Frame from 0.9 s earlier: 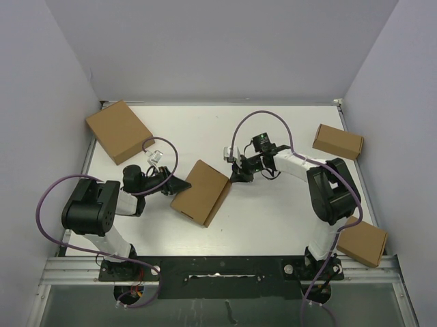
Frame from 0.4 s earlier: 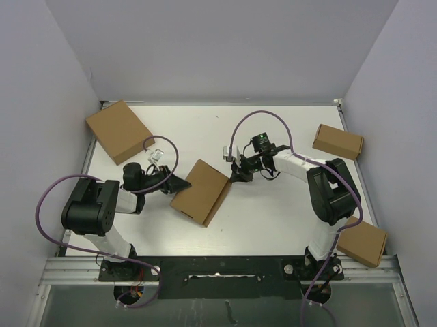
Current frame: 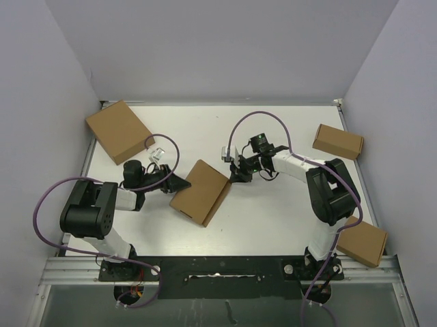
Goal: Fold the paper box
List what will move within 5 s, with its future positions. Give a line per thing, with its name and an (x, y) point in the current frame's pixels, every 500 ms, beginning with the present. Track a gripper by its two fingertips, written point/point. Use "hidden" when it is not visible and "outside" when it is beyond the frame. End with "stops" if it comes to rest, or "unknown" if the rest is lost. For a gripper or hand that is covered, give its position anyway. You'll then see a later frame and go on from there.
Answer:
small brown cardboard box: (201, 193) (201, 192) (201, 191) (199, 191) (199, 189) (202, 187) (210, 186) (219, 182) (199, 161) (182, 145) (184, 149)
robot's left gripper: (187, 183)/(190, 183) (188, 182)/(191, 183) (189, 181)/(192, 182) (187, 182)/(191, 182) (187, 178)/(190, 178) (195, 176)/(200, 178) (206, 177)/(211, 182) (218, 175)/(224, 180) (202, 152)/(208, 156) (180, 135)/(189, 142) (191, 145)/(210, 159)
robot's right gripper: (230, 181)/(230, 180) (230, 180)/(231, 179) (230, 181)/(230, 179) (233, 180)/(233, 177) (238, 177)/(239, 173) (239, 176)/(240, 172) (252, 166)/(254, 163) (263, 159)/(264, 155) (274, 156)/(276, 152) (275, 157)/(277, 153) (277, 158)/(280, 154)

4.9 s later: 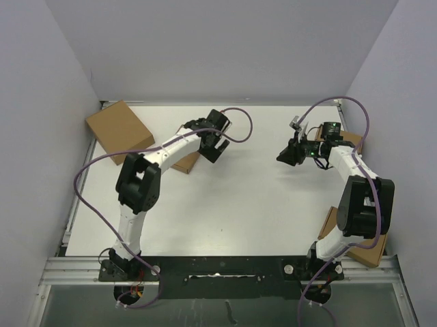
small brown cardboard box: (184, 149) (184, 149) (194, 148) (203, 148) (221, 146) (231, 144) (231, 144) (231, 148) (232, 152) stops
robot's left gripper: (190, 143)/(208, 158) (142, 136)/(157, 131) (153, 151)/(155, 150) (181, 160)/(182, 160) (243, 156)/(247, 157) (190, 128)/(204, 126) (202, 138)/(212, 136) (207, 151)/(213, 149) (207, 158)/(214, 156) (175, 130)/(193, 129) (149, 91)/(169, 94)
robot's right gripper: (277, 158)/(279, 154) (289, 142)/(299, 129) (288, 143)/(298, 130) (283, 151)/(293, 141) (280, 154)/(289, 146) (260, 150)/(272, 150) (251, 145)/(261, 147) (249, 141)/(257, 142) (250, 141)/(259, 141) (274, 123)/(289, 111) (303, 95)/(330, 79)

